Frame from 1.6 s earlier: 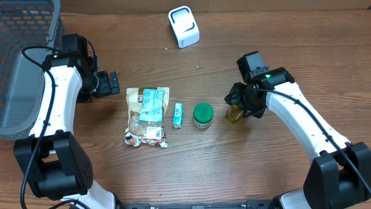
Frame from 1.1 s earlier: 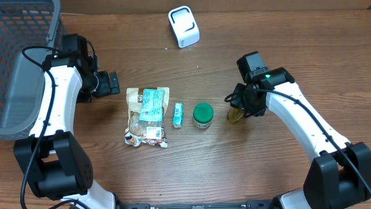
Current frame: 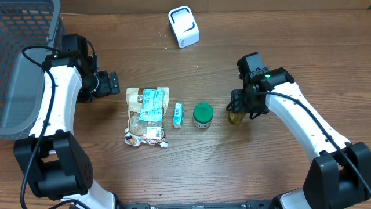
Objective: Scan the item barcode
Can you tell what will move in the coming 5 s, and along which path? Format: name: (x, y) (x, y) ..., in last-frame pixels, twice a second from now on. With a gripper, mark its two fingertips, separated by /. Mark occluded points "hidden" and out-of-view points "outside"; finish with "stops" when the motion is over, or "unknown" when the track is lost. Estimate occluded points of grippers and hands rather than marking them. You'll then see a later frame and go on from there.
yellow liquid bottle: (238, 113) (239, 112) (240, 112) (240, 113) (240, 112) (239, 112) (239, 112) (239, 112) (239, 112) (237, 109) (224, 109)
robot's right gripper: (235, 108)/(252, 108) (238, 107)/(249, 108) (236, 107)/(252, 108) (229, 105)/(257, 107) (234, 108)/(252, 109) (235, 108)/(251, 109) (236, 108)/(250, 109) (235, 108)/(250, 109) (237, 108)/(248, 109) (237, 111)/(246, 112) (228, 107)/(233, 108)

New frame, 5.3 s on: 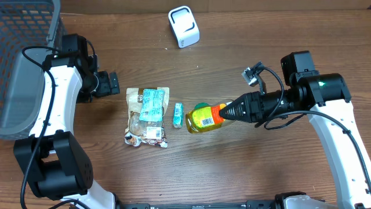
yellow liquid bottle: (211, 117) (209, 117) (211, 116) (214, 113) (242, 104) (257, 77) (258, 41) hidden (197, 19) (195, 9) (192, 9)
robot's right gripper: (222, 114)/(225, 114) (221, 114)/(223, 114) (221, 114)/(222, 114) (223, 111)/(226, 109) (245, 102)/(252, 103) (264, 90)/(272, 92) (264, 45)/(273, 45) (207, 22)/(215, 17) (197, 31)/(203, 26) (193, 18)/(199, 12) (188, 16)/(192, 10)

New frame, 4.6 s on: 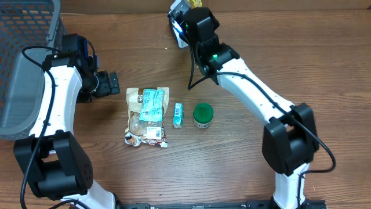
yellow liquid bottle: (194, 7) (192, 9) (189, 11) (204, 26) (231, 51) (257, 74) (278, 92) stops
robot's right gripper: (192, 18)/(197, 12) (188, 13)/(192, 8) (187, 24)/(190, 19) (187, 22)/(192, 17) (223, 29)/(230, 26) (262, 73)/(270, 73) (278, 87)/(285, 88) (278, 87)/(285, 89) (276, 87)/(286, 89) (274, 88)/(287, 91) (272, 79)/(293, 85)

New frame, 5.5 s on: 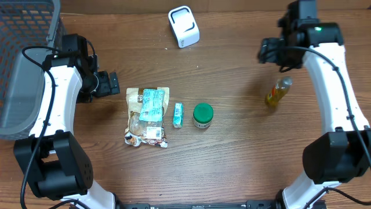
green-lidded jar: (203, 116) (203, 116) (203, 116) (203, 116) (203, 116) (205, 117) (206, 118) (208, 118) (213, 114) stops
robot's right gripper: (258, 57)/(280, 61) (214, 81)/(242, 83) (196, 93)/(224, 97) (189, 104)/(216, 108) (196, 111)/(222, 119) (198, 112)/(218, 118) (199, 113)/(217, 118) (201, 113)/(218, 115) (206, 110)/(225, 111) (205, 111)/(226, 113) (204, 111)/(227, 114)

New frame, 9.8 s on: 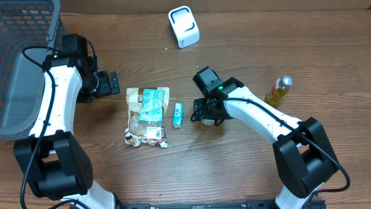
green-lidded jar: (209, 113) (209, 113) (209, 113) (209, 113) (209, 112) (210, 106) hidden hidden hidden (187, 13) (180, 5)
robot's right gripper: (199, 115)/(220, 114) (199, 114)/(220, 114) (198, 113)/(219, 113) (199, 114)/(220, 114) (201, 115)/(218, 116) (204, 112)/(221, 112) (197, 70)/(216, 69) (188, 37)/(208, 36) (178, 37)/(194, 31) (182, 20)/(198, 15) (177, 8)/(193, 4)

